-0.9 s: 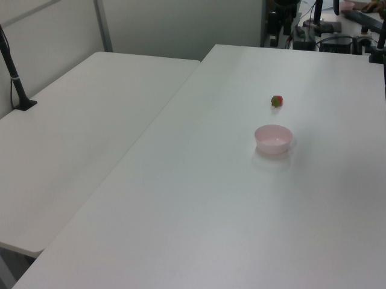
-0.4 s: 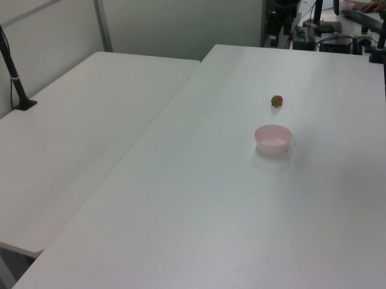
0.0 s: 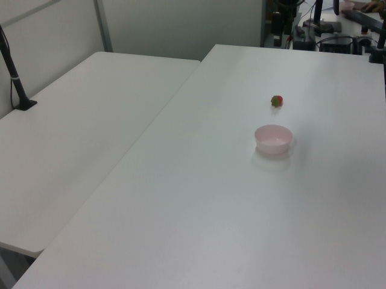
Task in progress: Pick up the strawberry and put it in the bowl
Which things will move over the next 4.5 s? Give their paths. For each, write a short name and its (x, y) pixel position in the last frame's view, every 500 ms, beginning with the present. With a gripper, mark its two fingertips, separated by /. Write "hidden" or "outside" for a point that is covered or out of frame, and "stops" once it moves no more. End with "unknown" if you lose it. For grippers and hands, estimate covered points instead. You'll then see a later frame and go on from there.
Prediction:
red strawberry: (277, 101) (277, 101) (277, 101) (275, 100) (273, 100) (272, 99) (277, 95) (272, 137) (272, 144) (272, 144)
gripper: (287, 35)/(277, 46) (288, 43)/(288, 53) (277, 75)/(290, 84) (272, 94)/(285, 102) (273, 96)/(280, 101) (272, 97)/(278, 102) (278, 93)/(285, 97) (274, 112)/(282, 118) (270, 91)/(273, 106) (276, 59)/(267, 72)

